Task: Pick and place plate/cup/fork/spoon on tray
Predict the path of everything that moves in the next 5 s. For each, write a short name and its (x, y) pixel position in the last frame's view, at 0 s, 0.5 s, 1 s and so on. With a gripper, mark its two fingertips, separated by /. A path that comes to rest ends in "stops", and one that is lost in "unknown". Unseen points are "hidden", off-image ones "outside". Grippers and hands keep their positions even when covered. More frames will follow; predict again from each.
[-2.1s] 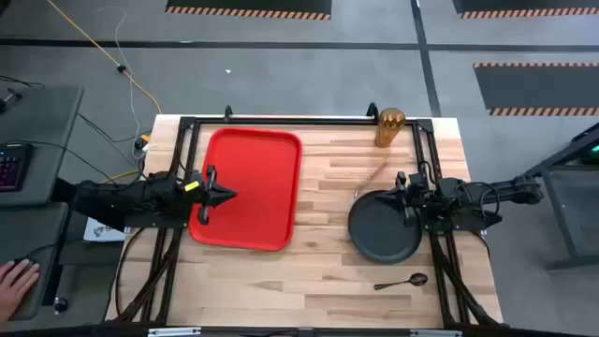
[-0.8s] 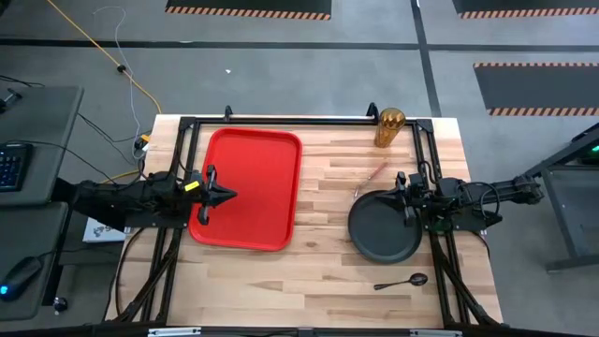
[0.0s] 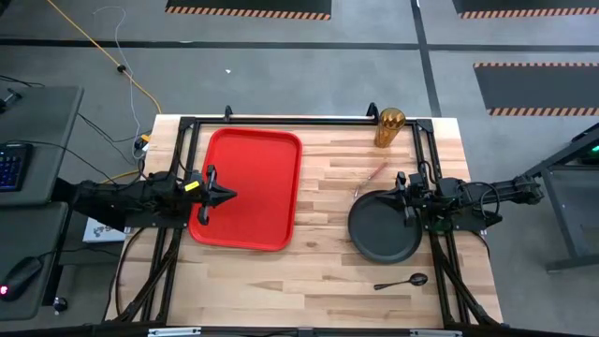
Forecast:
amber plastic cup: (389, 126) (389, 126) (389, 126) (389, 126) (389, 126) (389, 126) (389, 126) (384, 128) (364, 133) (333, 138) (303, 142)
robot's left gripper: (236, 195)/(236, 195) (236, 195)/(236, 195) (233, 191)/(233, 191) (217, 148)/(217, 148) (242, 140)/(242, 140) (240, 120)/(240, 120) (250, 142)/(250, 142) (250, 143)/(250, 143) (250, 142)/(250, 143) (246, 134)/(246, 134) (237, 126)/(237, 126)
robot's right gripper: (375, 196)/(375, 196) (375, 196)/(375, 196) (375, 196)/(375, 196) (375, 196)/(375, 196) (411, 142)/(411, 142) (399, 122)/(403, 121) (376, 126)/(387, 123) (374, 131)/(382, 128) (340, 110)/(340, 110) (290, 138)/(290, 138) (285, 151)/(285, 151)

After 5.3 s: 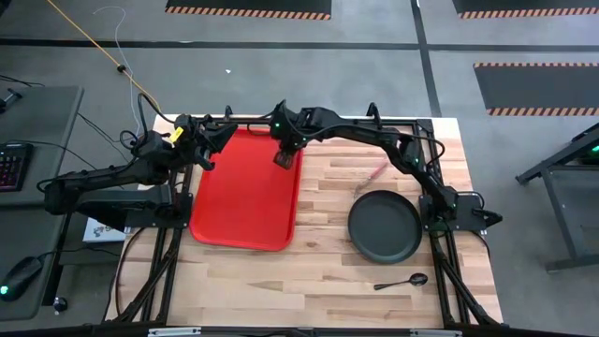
dark round plate: (385, 227) (385, 227) (385, 227) (385, 227) (385, 227) (385, 227) (385, 227) (385, 226) (384, 225) (347, 215) (310, 207)
robot's right gripper: (284, 148)/(284, 148) (279, 149)/(282, 144) (274, 152)/(279, 142) (277, 137)/(282, 125) (332, 149)/(338, 138) (377, 176)/(389, 177) (386, 190)/(396, 187) (390, 198)/(398, 190) (391, 199)/(396, 195) (383, 200)/(383, 200) (332, 191)/(332, 191)

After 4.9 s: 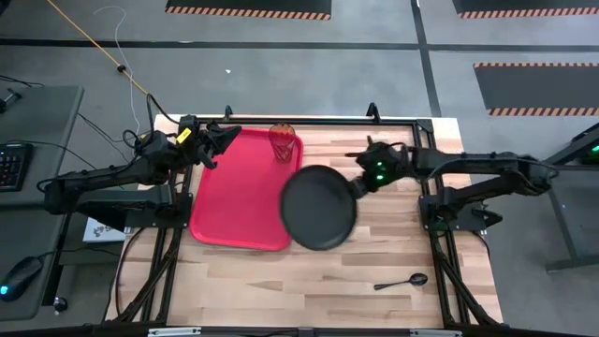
amber plastic cup: (283, 142) (283, 142) (283, 142) (283, 142) (283, 142) (283, 142) (283, 142) (283, 142) (283, 142) (283, 142) (270, 136)
dark round plate: (318, 208) (278, 202) (239, 196) (245, 189) stops
robot's left gripper: (241, 128)/(241, 128) (228, 116)/(228, 117) (229, 115)/(229, 116) (232, 120)/(232, 120) (232, 120)/(232, 120) (233, 121)/(233, 121) (230, 121)/(230, 121) (230, 121)/(230, 122) (228, 116)/(228, 116) (228, 116)/(228, 117) (209, 106)/(209, 106)
robot's right gripper: (345, 192)/(345, 192) (298, 198)/(298, 198) (274, 194)/(274, 194) (280, 189)/(280, 189) (279, 188)/(281, 188) (279, 185)/(289, 185) (294, 180)/(302, 174) (294, 115)/(304, 110) (284, 128)/(293, 121) (285, 135)/(295, 128) (270, 122)/(271, 121)

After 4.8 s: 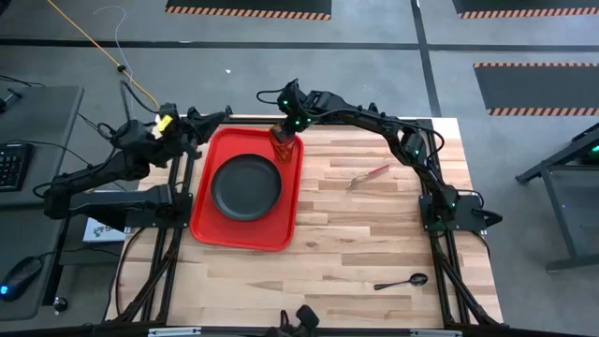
amber plastic cup: (283, 142) (252, 126) (239, 131) (247, 133) (244, 131) (241, 130) (239, 128) stops
robot's left gripper: (224, 114)/(224, 114) (202, 105)/(202, 105) (207, 105)/(207, 105) (207, 105)/(207, 105) (207, 105)/(207, 105) (207, 105)/(207, 106) (228, 107)/(228, 107) (245, 123)/(245, 123) (232, 116)/(232, 116) (221, 111)/(228, 113) (220, 126)/(228, 127)
robot's right gripper: (282, 130)/(286, 128) (261, 113)/(262, 113) (250, 119)/(250, 119) (257, 123)/(257, 122) (250, 122)/(254, 120) (245, 120)/(253, 118) (269, 103)/(278, 98) (287, 101)/(296, 95) (288, 108)/(297, 102) stops

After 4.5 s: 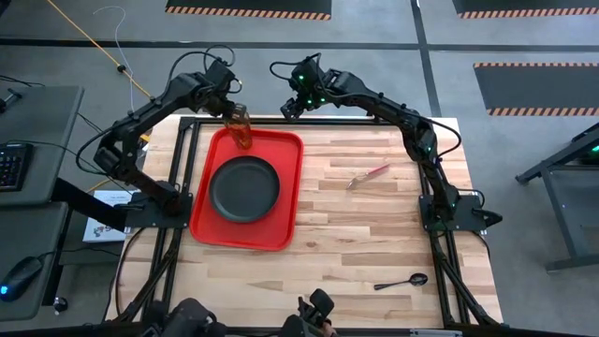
amber plastic cup: (239, 128) (237, 129) (235, 130) (230, 133) (224, 137) stops
robot's left gripper: (221, 111)/(228, 113) (220, 126)/(228, 127) (225, 126)/(225, 126) (210, 127)/(210, 127) (210, 131)/(211, 131) (209, 128)/(214, 129) (204, 111)/(214, 112) (210, 99)/(217, 103) (203, 96)/(206, 102) (207, 92)/(210, 97) (207, 87)/(210, 91)
robot's right gripper: (288, 108)/(296, 101) (288, 108)/(296, 101) (286, 110)/(295, 103) (286, 110)/(294, 103) (285, 111)/(293, 105) (285, 111)/(293, 105) (285, 112)/(293, 105) (320, 148)/(324, 139) (318, 163)/(321, 154) (325, 154)/(328, 143) (368, 196)/(373, 190)

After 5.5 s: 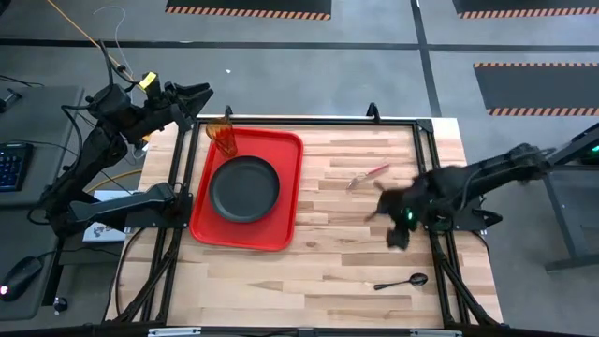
black spoon: (402, 282) (402, 282) (402, 282) (402, 282) (402, 280) (402, 278) (391, 275) (377, 265) (363, 255) (359, 252) (358, 253)
robot's left gripper: (209, 86)/(212, 91) (210, 86)/(213, 92) (210, 86)/(213, 92) (210, 86)/(213, 92) (210, 87)/(213, 92) (210, 87)/(213, 93) (210, 87)/(213, 93) (210, 87)/(213, 93) (226, 105)/(226, 110) (282, 181)/(280, 189) (313, 236)/(309, 246)
robot's right gripper: (389, 249)/(393, 240) (408, 280)/(415, 270) (415, 279)/(421, 268) (419, 281)/(426, 271) (419, 281)/(424, 273) (421, 278)/(424, 275) (412, 281)/(412, 281) (397, 266)/(397, 266) (379, 252)/(379, 252) (375, 249)/(375, 249) (373, 250)/(373, 250)

